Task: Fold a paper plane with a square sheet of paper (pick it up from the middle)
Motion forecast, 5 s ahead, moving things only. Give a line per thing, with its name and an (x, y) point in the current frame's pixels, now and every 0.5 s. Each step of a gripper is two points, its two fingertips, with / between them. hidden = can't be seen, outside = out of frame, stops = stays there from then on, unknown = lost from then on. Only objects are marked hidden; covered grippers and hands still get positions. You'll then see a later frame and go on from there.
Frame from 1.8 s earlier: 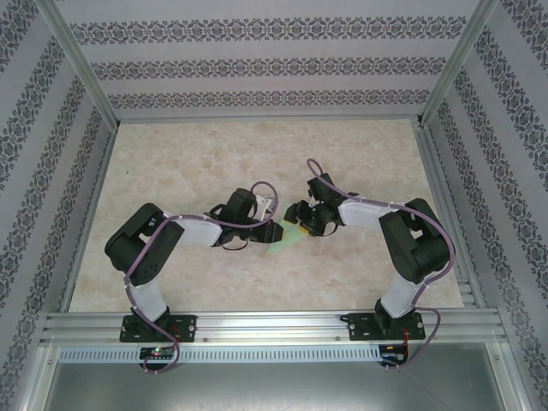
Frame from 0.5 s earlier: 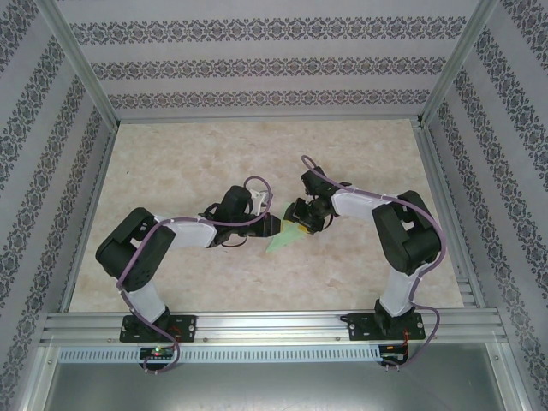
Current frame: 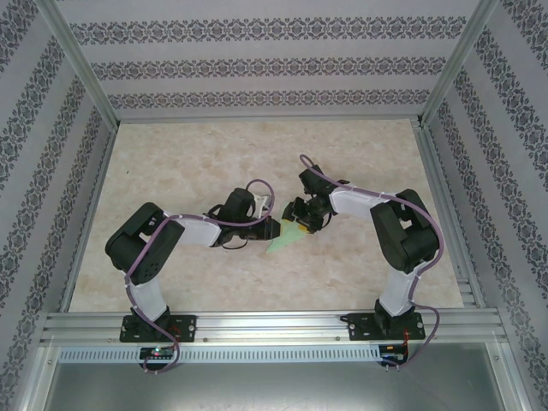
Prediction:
robot's left gripper: (280, 231)/(281, 231) (278, 233)/(279, 233) (278, 233)/(278, 233) (278, 230)/(279, 230) (279, 228)/(281, 228) (281, 228)/(283, 228) (270, 224)/(275, 224) (271, 231)/(274, 231) (275, 231)/(279, 231) stops
robot's right gripper: (286, 222)/(299, 229) (286, 222)/(299, 229) (288, 224)/(298, 230) (288, 224)/(299, 230) (287, 224)/(299, 230) (285, 223)/(298, 230) (285, 218)/(300, 226) (280, 217)/(295, 226) (280, 215)/(295, 225) (290, 224)/(294, 227) (295, 218)/(295, 218)

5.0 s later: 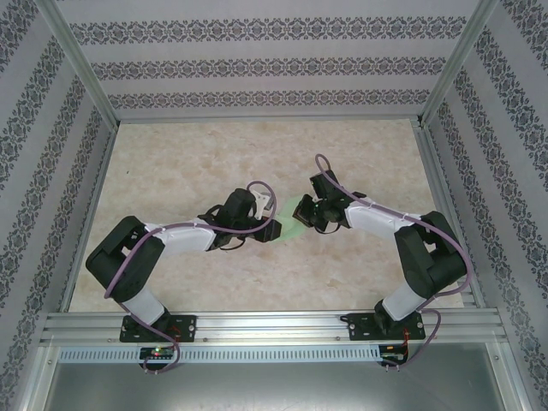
robot's left gripper: (274, 228)/(281, 230) (271, 223)/(279, 228) (269, 232)/(277, 238) (271, 234)/(275, 238) (273, 231)/(276, 234) (274, 233)/(276, 235) (277, 238)/(278, 239) stops
robot's right gripper: (295, 218)/(295, 218) (287, 212)/(288, 212) (287, 213)/(288, 214) (286, 212)/(289, 215) (286, 213)/(289, 216) (288, 215)/(291, 218) (288, 208)/(300, 217) (292, 217)/(304, 223) (285, 221)/(296, 225) stops

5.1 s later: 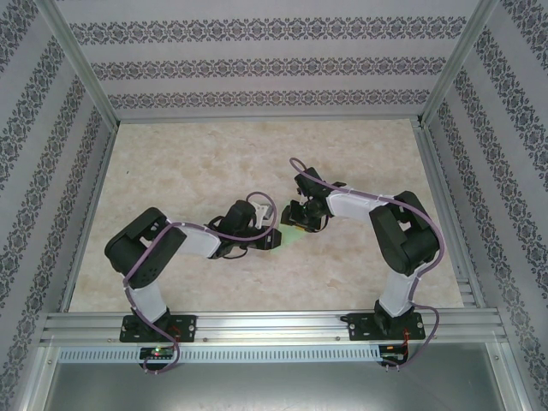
robot's left gripper: (277, 238)/(281, 239) (271, 231)/(274, 231) (277, 233)/(280, 233) (279, 231)/(281, 231) (278, 233)/(279, 233) (277, 229)/(277, 229) (276, 226)/(277, 226) (279, 232)/(280, 232) stops

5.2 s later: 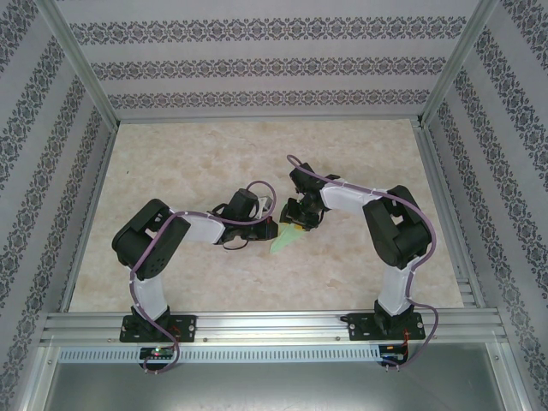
robot's right gripper: (284, 224)/(295, 228) (290, 212)/(294, 214) (284, 220)/(285, 221) (285, 223)/(287, 224) (285, 223)/(287, 224) (286, 223)/(287, 224) (286, 223)/(287, 224) (297, 215)/(298, 216) (302, 200)/(304, 200) (290, 218)/(291, 219) (311, 200)/(312, 201)

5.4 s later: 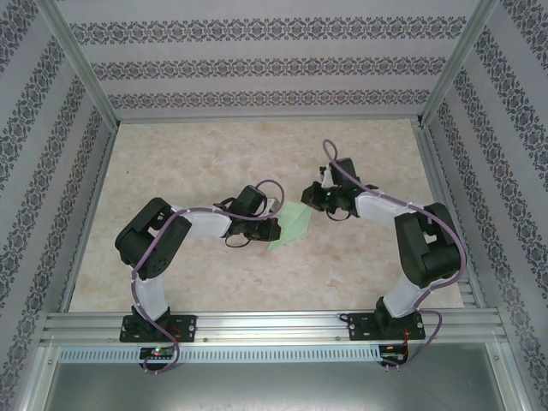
robot's left gripper: (278, 237)/(279, 237) (278, 237)/(279, 237) (278, 236)/(279, 236) (278, 237)/(281, 237) (277, 243)/(280, 243) (275, 246)/(277, 246) (266, 256)/(267, 256) (275, 238)/(276, 238) (278, 239)/(279, 239) (273, 250)/(274, 251) (272, 246)/(273, 246)
robot's right gripper: (301, 200)/(302, 200) (282, 223)/(283, 224) stops

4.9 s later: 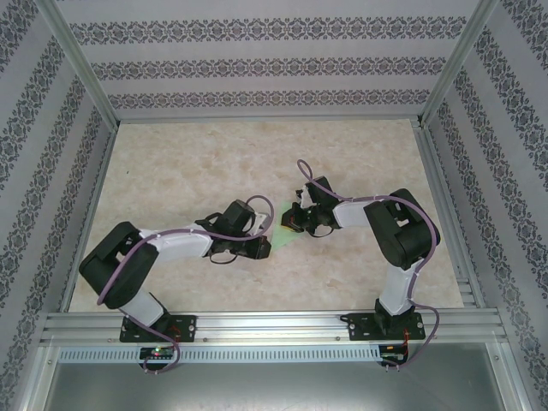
light green folded paper: (289, 224) (289, 224) (289, 224) (289, 224) (289, 224) (289, 224) (287, 225) (286, 225) (284, 220) (280, 207) (276, 195)
robot's left gripper: (269, 253)/(270, 253) (273, 246)/(274, 246) (273, 246)/(273, 246) (273, 246)/(273, 247) (272, 247)/(272, 247) (272, 247)/(273, 247) (266, 234)/(275, 234) (262, 232)/(273, 232) (254, 235)/(268, 232) (248, 234)/(267, 227) (263, 213)/(272, 206)
robot's right gripper: (281, 226)/(281, 226) (281, 225)/(281, 226) (279, 229)/(279, 229) (277, 236)/(278, 236) (292, 215)/(292, 216) (306, 198)/(309, 200) (297, 213)/(305, 219) (286, 220)/(294, 225) (281, 216)/(285, 220) (281, 211)/(281, 211) (274, 187)/(275, 188)

